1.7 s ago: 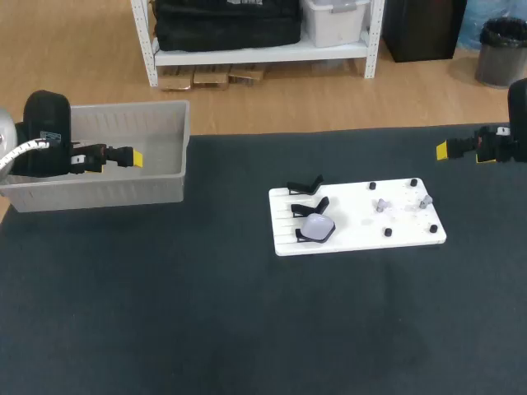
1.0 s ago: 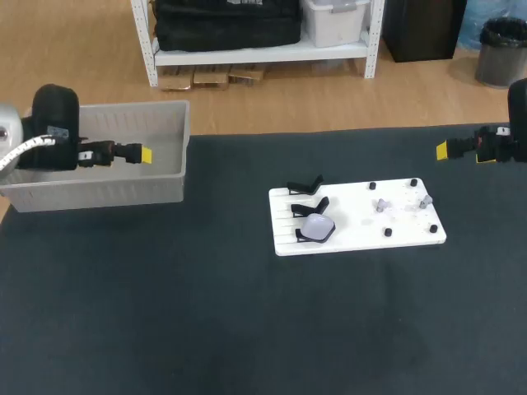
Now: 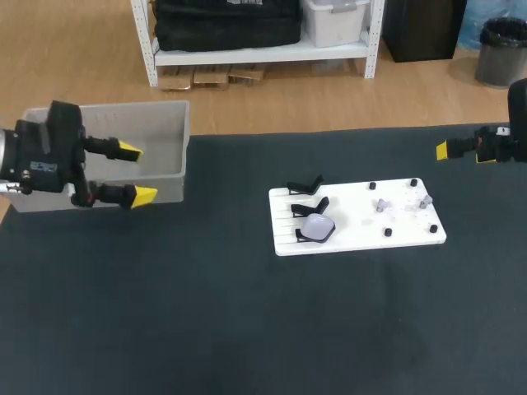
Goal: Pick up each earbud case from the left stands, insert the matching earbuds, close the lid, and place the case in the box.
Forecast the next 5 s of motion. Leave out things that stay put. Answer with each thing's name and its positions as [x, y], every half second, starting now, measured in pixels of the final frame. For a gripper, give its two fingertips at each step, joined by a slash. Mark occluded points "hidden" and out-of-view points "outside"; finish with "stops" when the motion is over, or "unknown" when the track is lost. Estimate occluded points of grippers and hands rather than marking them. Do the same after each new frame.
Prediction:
lavender earbud case: [318, 226] [318, 226] [318, 226] [318, 226] [318, 226] [318, 226] [318, 226] [318, 226] [318, 225] [316, 213] [316, 191]
robot's left gripper: [143, 158]/[154, 194] [205, 183]/[217, 222] [245, 192]/[258, 232] [264, 202]/[276, 241] [285, 207]/[294, 241] [302, 215]/[308, 237] [309, 217]/[315, 238] [314, 220]/[319, 237] [316, 225]/[319, 235] [315, 215]/[317, 224] [310, 189]/[313, 198]

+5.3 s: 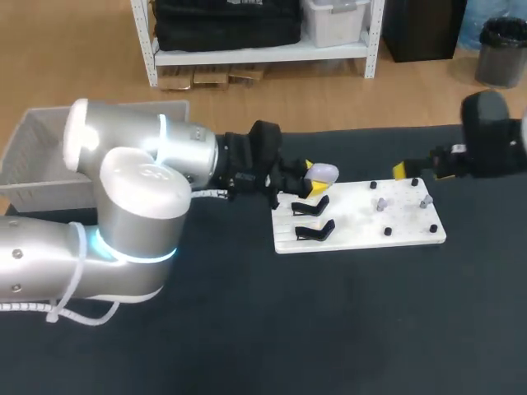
lavender earbud case: [321, 176] [343, 165] [348, 173] [348, 172] [344, 162] [342, 159] stops
robot's left gripper: [322, 176]/[324, 186] [343, 164]/[345, 175] [350, 173]/[352, 184] [348, 177]/[350, 188] [347, 165]/[349, 175] [344, 159]/[346, 169] stops
robot's right gripper: [398, 177]/[435, 176] [371, 191]/[408, 188] [358, 185]/[395, 182] [369, 175]/[405, 169] [414, 194]/[452, 177] [424, 213]/[465, 193] [422, 211]/[453, 197] [417, 207]/[439, 197] [418, 208]/[439, 197] [419, 211]/[438, 200] [421, 210]/[438, 201]

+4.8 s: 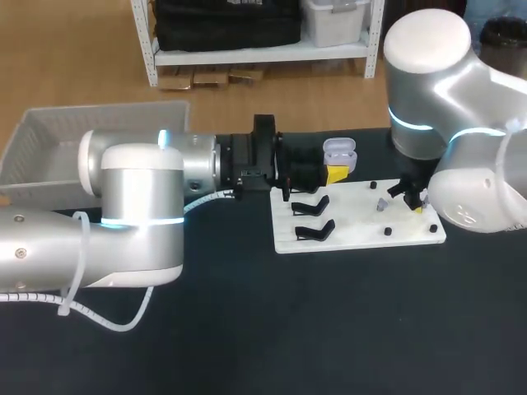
lavender earbud: [427, 201] hidden hidden hidden [417, 165] [404, 162] [387, 159] [371, 156] [358, 149] [346, 142] [346, 146]
robot's right gripper: [421, 211]/[437, 202] [424, 209]/[437, 202] [427, 209]/[435, 205] [429, 199]/[437, 196] [415, 178]/[424, 174] [403, 162]/[413, 157] [381, 170]/[392, 166] [366, 165]/[377, 165] [363, 162]/[374, 164] [346, 149]/[356, 151] [346, 153]/[356, 155]

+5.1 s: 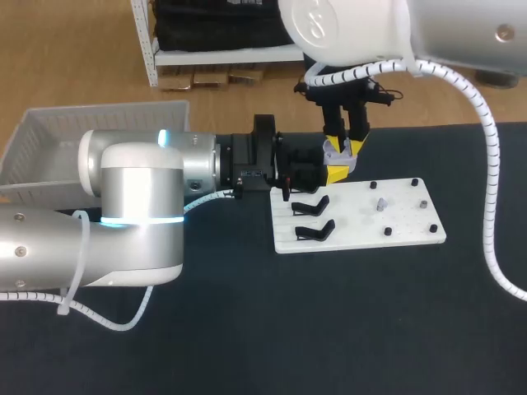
robot's right gripper: [347, 153]/[357, 155] [346, 156]/[356, 158] [347, 158]/[356, 160] [340, 157]/[362, 162] [326, 143]/[385, 150] [360, 167]/[426, 172] [372, 167]/[437, 178] [389, 188]/[446, 205] [379, 198]/[429, 213] [368, 207]/[408, 219] [372, 207]/[394, 213]

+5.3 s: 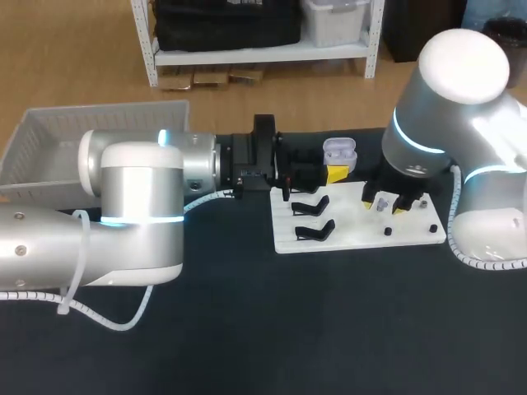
lavender earbud: [382, 204] [382, 204] [382, 204] [384, 202] [393, 191] [401, 180] [395, 159] [365, 138] [343, 142] [338, 147] [337, 147]
robot's right gripper: [372, 208]/[394, 212] [375, 207]/[393, 210] [374, 209]/[390, 212] [379, 209]/[387, 211] [382, 202]/[390, 204] [404, 184]/[413, 185] [388, 167]/[397, 164] [356, 145]/[364, 142] [338, 148]/[346, 144] [333, 155]/[341, 151] [330, 153]/[338, 150]

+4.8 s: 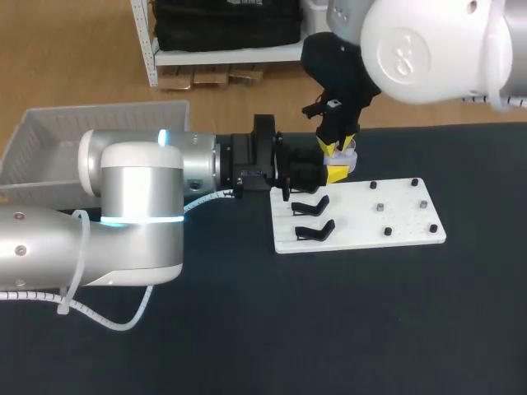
lavender earbud case: [339, 157] [339, 157] [339, 157] [340, 157] [340, 157] [340, 157] [339, 157] [319, 147] [294, 133] [215, 132] [137, 131]
robot's left gripper: [344, 160]/[346, 170] [343, 160]/[346, 170] [343, 160]/[346, 170] [344, 160]/[346, 170] [344, 160]/[346, 170] [344, 160]/[346, 170] [344, 160]/[346, 170] [344, 160]/[346, 170] [295, 130]/[298, 140] [194, 113]/[197, 123] [126, 130]/[130, 138]
robot's right gripper: [331, 153]/[339, 150] [332, 153]/[339, 150] [331, 154]/[339, 151] [331, 155]/[340, 151] [329, 152]/[343, 147] [331, 122]/[349, 117] [338, 142]/[355, 138] [348, 147]/[367, 143] [353, 144]/[401, 149] [362, 170]/[413, 178] [368, 188]/[421, 198]

